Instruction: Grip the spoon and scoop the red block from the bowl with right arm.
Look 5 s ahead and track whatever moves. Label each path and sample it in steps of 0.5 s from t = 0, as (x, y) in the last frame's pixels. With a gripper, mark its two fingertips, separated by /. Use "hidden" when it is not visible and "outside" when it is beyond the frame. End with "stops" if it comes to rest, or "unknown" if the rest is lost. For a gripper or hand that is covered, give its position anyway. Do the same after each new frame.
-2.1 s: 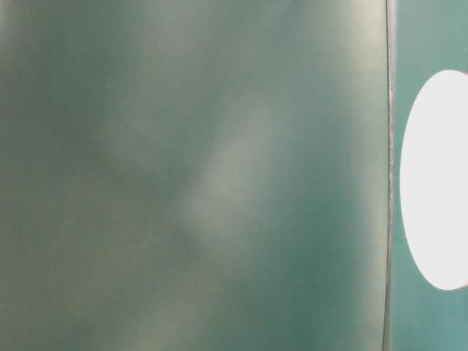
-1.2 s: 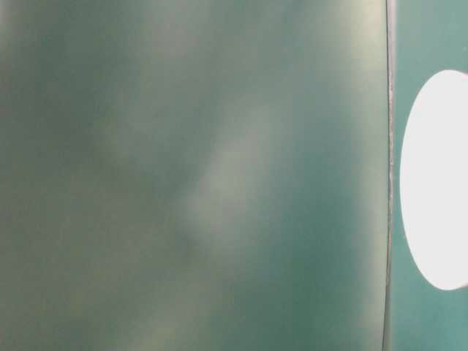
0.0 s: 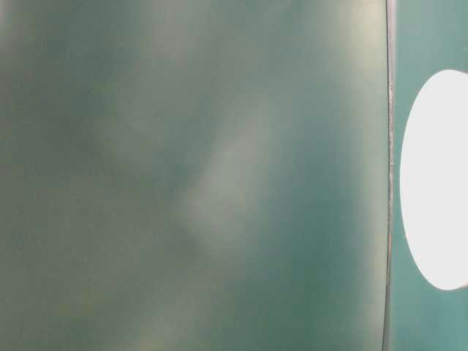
red plastic spoon: hidden hidden hidden hidden hidden hidden hidden hidden (460, 33) (351, 64) (291, 86)
black robot gripper: outside outside outside outside outside outside outside outside outside (331, 5)/(322, 11) (266, 36)/(258, 43)

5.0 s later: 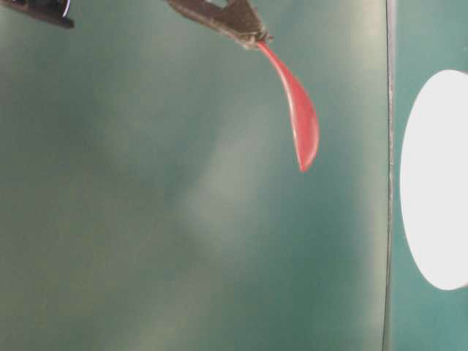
red plastic spoon: (289, 86) (310, 91) (360, 102) (398, 105) (436, 109) (434, 149) (429, 182) (420, 191) (416, 189) (402, 179) (339, 161)
small red-orange block: hidden hidden hidden hidden hidden hidden (466, 253) (460, 255) (454, 252) (435, 242) (355, 220)
black robot gripper: (264, 37)/(255, 45) (281, 54)/(271, 60) (326, 78)/(320, 85) (367, 86)/(363, 92) (408, 94)/(404, 99) (406, 133)/(402, 138) (401, 163)/(398, 168) (393, 172)/(390, 175) (389, 168)/(385, 173) (378, 153)/(372, 158) (322, 127)/(314, 132)

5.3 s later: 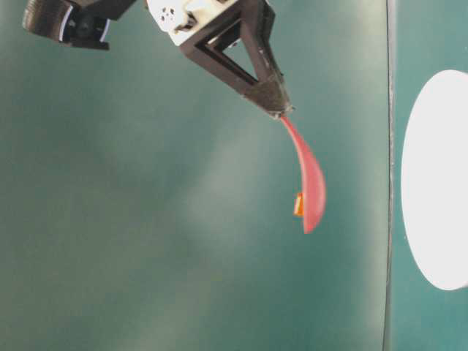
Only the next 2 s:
red plastic spoon: (301, 151) (270, 155) (246, 156) stops
small red-orange block: (305, 205) (271, 212) (250, 214) stops
black robot gripper: (287, 111)/(279, 116) (257, 114)/(248, 118) (231, 116)/(223, 119) stops

